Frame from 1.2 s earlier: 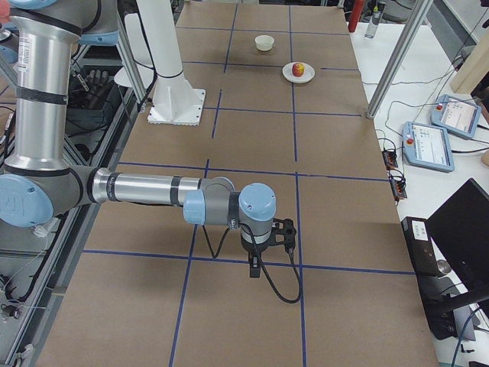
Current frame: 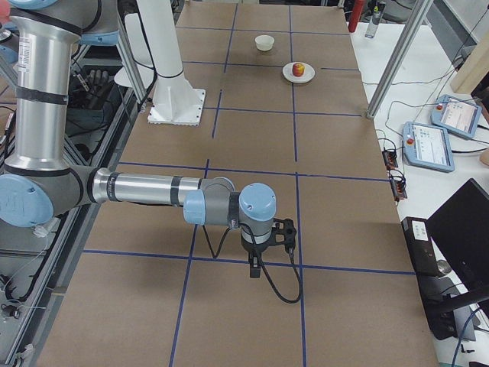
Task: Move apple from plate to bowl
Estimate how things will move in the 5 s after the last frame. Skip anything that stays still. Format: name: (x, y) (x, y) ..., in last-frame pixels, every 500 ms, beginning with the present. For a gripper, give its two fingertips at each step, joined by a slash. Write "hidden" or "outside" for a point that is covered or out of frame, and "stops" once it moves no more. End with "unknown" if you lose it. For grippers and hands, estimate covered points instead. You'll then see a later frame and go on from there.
red and yellow apple: (298, 70) (298, 70) (298, 70) (298, 70) (298, 70) (298, 70) (297, 55) (295, 37) (285, 32) (274, 29) (269, 34)
right gripper: outside outside outside (305, 64)/(303, 60) (302, 69)/(301, 64) (300, 74)/(298, 69) (298, 60)/(297, 55) (295, 42)/(295, 37) (284, 37)/(285, 32) (273, 35)/(273, 29) (267, 39)/(267, 34)

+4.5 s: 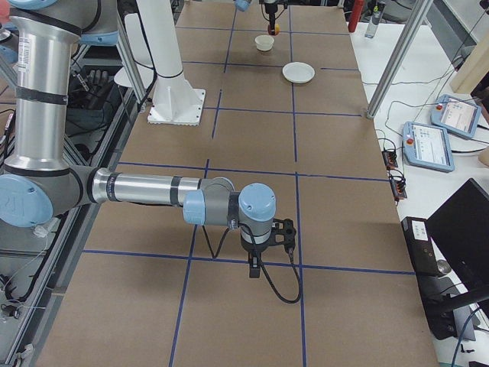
red and yellow apple: (274, 29) (269, 35) (266, 38) (264, 41) stops
right gripper: (272, 34)/(273, 29) (267, 39)/(267, 34) (265, 42)/(265, 37) (264, 44)/(264, 39) (264, 38)/(264, 34) (264, 34)/(264, 30) outside outside outside outside outside

